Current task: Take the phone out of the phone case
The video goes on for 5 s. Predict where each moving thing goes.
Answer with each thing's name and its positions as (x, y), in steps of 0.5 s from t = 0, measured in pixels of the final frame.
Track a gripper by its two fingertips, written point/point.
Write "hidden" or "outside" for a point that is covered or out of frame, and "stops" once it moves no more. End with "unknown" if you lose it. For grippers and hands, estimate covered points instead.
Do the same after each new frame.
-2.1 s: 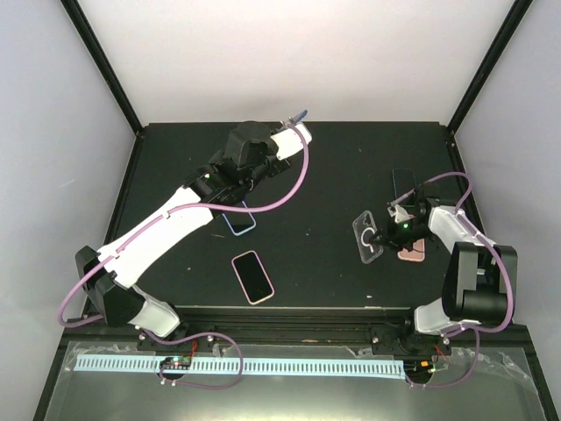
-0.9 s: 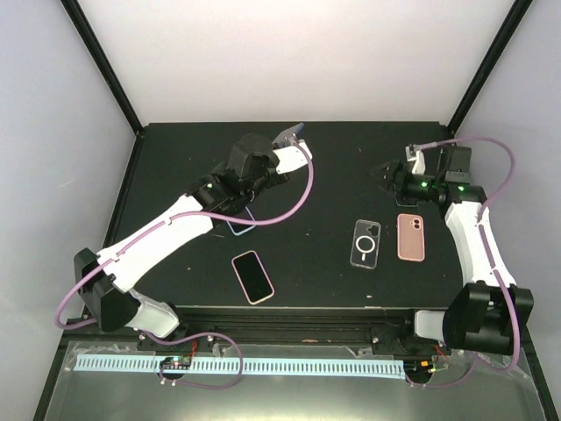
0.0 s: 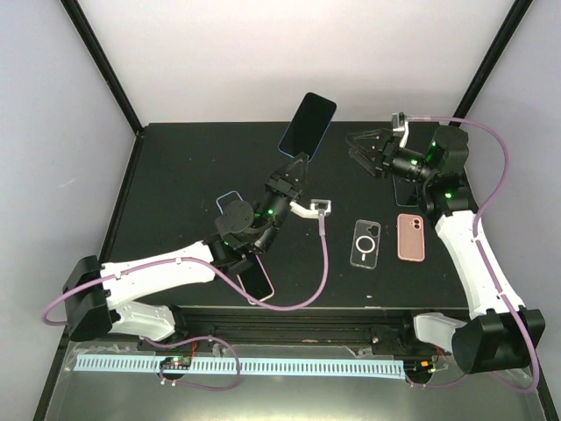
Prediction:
dark blue phone: (308, 127) (316, 132) (328, 140) (332, 142) (332, 144) (344, 156) (356, 159) (355, 185) (361, 188) stops
left gripper: (303, 153)/(304, 156) (312, 159)/(313, 161) (322, 166)/(323, 169) (316, 168)/(319, 171) (301, 164)/(301, 171) (271, 148)/(271, 158) (236, 136)/(246, 155) (226, 156)/(245, 176) (235, 161)/(253, 177) stops
right gripper: (345, 136)/(349, 153) (338, 135)/(339, 145) (335, 139)/(335, 144) (335, 143)/(335, 148) (336, 149)/(337, 152) (348, 160)/(348, 164) (359, 164)/(360, 166) (360, 187)/(361, 189) (367, 184)/(367, 188) (368, 183)/(369, 186) (369, 181)/(369, 190)

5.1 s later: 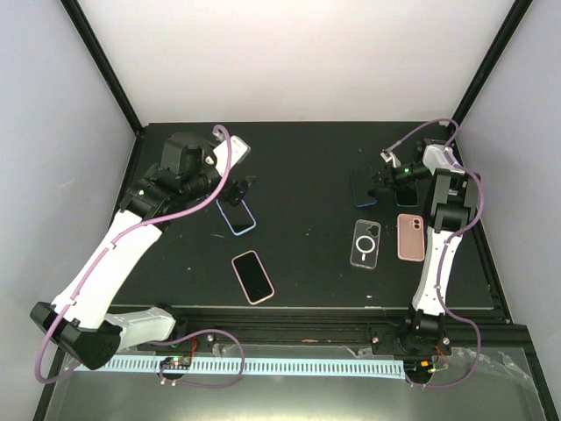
phone in pale pink case: (252, 277) (252, 277) (252, 277) (252, 277) (252, 277) (252, 277) (254, 276) (257, 270) (259, 258) (267, 242) (270, 238)
left gripper: (238, 161)/(256, 177) (226, 187)/(254, 194) (199, 250)/(226, 254) (195, 274)/(220, 284) (214, 278)/(248, 274) (227, 278)/(271, 261) (233, 276)/(271, 261) (238, 271)/(270, 258) (240, 261)/(270, 248) (249, 245)/(279, 231) (251, 241)/(281, 226)
right gripper: (369, 180)/(369, 192) (368, 170)/(371, 191) (366, 169)/(371, 182) (364, 173)/(368, 177) (363, 176)/(366, 179) (363, 176)/(366, 179) (362, 178)/(365, 181) (348, 191)/(351, 193) (321, 212)/(324, 214) (301, 235)/(303, 238) (288, 238)/(290, 243)

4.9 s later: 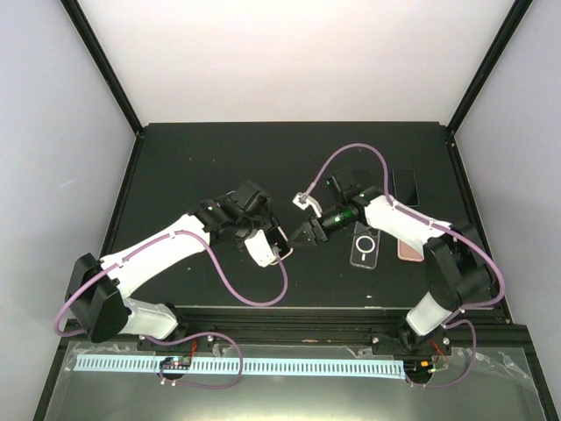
phone in pale pink case: (269, 239) (271, 235) (274, 228) (292, 185) (299, 155) (295, 156) (286, 169) (283, 175) (280, 178) stops
left gripper: (251, 242)/(280, 227) (253, 239)/(282, 224) (252, 232)/(284, 215) (258, 176)/(269, 188) (253, 146)/(269, 175) (260, 143)/(271, 162) (272, 150)/(272, 155) (276, 153)/(273, 153) (272, 153)/(270, 155) stops
right gripper: (288, 239)/(291, 245) (286, 233)/(289, 238) (287, 226)/(289, 229) (303, 192)/(305, 195) (312, 167)/(313, 170) (308, 170)/(309, 173) (300, 180)/(300, 184) (296, 186)/(297, 189) (302, 195)/(301, 204) (306, 201)/(304, 212) (305, 202)/(303, 209)

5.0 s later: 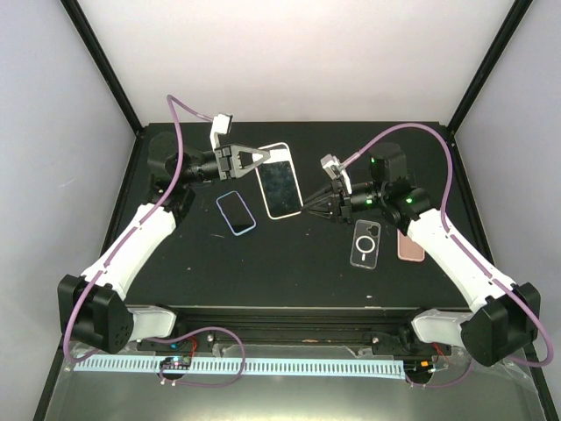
phone in pale pink case: (279, 181) (279, 181) (279, 184) (279, 183) (279, 182) (278, 180) (278, 177) (279, 175) (280, 172) (281, 169) (285, 187)
left gripper: (270, 155)/(268, 157) (270, 154)/(268, 156) (272, 157)/(270, 159) (272, 156)/(270, 158) (272, 156)/(270, 157) (270, 153)/(269, 155) (270, 151)/(269, 153) (271, 150)/(269, 152) (271, 147)/(269, 149) (270, 143)/(268, 145) (278, 159)/(276, 160)
right gripper: (305, 202)/(302, 209) (304, 203)/(302, 210) (304, 199)/(304, 206) (305, 200)/(304, 211) (303, 202)/(300, 214) (302, 204)/(297, 213) (302, 202)/(297, 210) (303, 200)/(298, 208) (306, 195)/(301, 203) (308, 190)/(303, 199) (309, 182)/(308, 186)

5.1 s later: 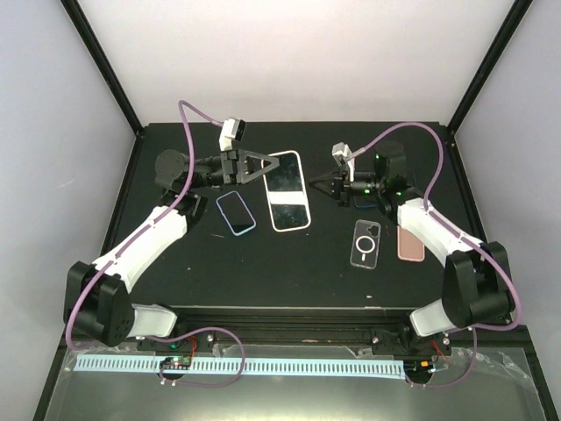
phone in pale pink case: (286, 191) (284, 191) (284, 191) (283, 190) (281, 185) (279, 176) (278, 164) (281, 173) (287, 193) (287, 204) (282, 191)
left gripper: (280, 162)/(278, 164) (278, 163)/(276, 165) (279, 164)/(277, 166) (278, 162)/(276, 164) (277, 158)/(275, 159) (274, 150)/(272, 152) (270, 140)/(269, 142) (274, 147)/(273, 149) (284, 164)/(283, 166) (287, 174)/(285, 175) (280, 160)/(279, 162)
right gripper: (309, 181)/(309, 183) (315, 187)/(314, 202) (309, 210)/(310, 225) (307, 213)/(303, 222) (304, 210)/(300, 218) (303, 200)/(299, 208) (305, 185)/(302, 192) (306, 175)/(304, 180) (307, 166)/(308, 170) (317, 164)/(311, 177) (319, 187)/(318, 200)

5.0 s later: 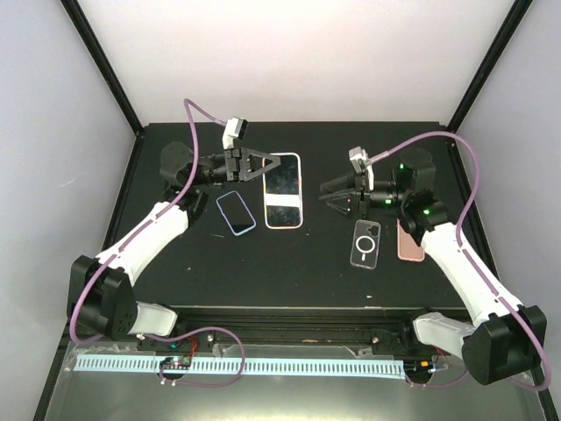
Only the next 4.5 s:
phone in pale pink case: (282, 191) (283, 187) (282, 186) (280, 184) (277, 180) (276, 177) (281, 179) (281, 172) (289, 162) (306, 148)
left gripper: (280, 160)/(279, 162) (280, 157)/(278, 159) (279, 155)/(277, 157) (277, 153)/(275, 155) (276, 150)/(274, 151) (276, 147)/(274, 148) (280, 149)/(278, 151) (284, 144)/(282, 146) (282, 153)/(285, 159) (273, 166)/(282, 180)
right gripper: (320, 186)/(319, 199) (308, 207)/(307, 219) (305, 205)/(304, 217) (302, 205)/(300, 214) (299, 200)/(297, 207) (297, 192)/(295, 198) (297, 186)/(298, 193) (297, 180)/(297, 187) (303, 172)/(304, 178) (317, 160)/(319, 165)

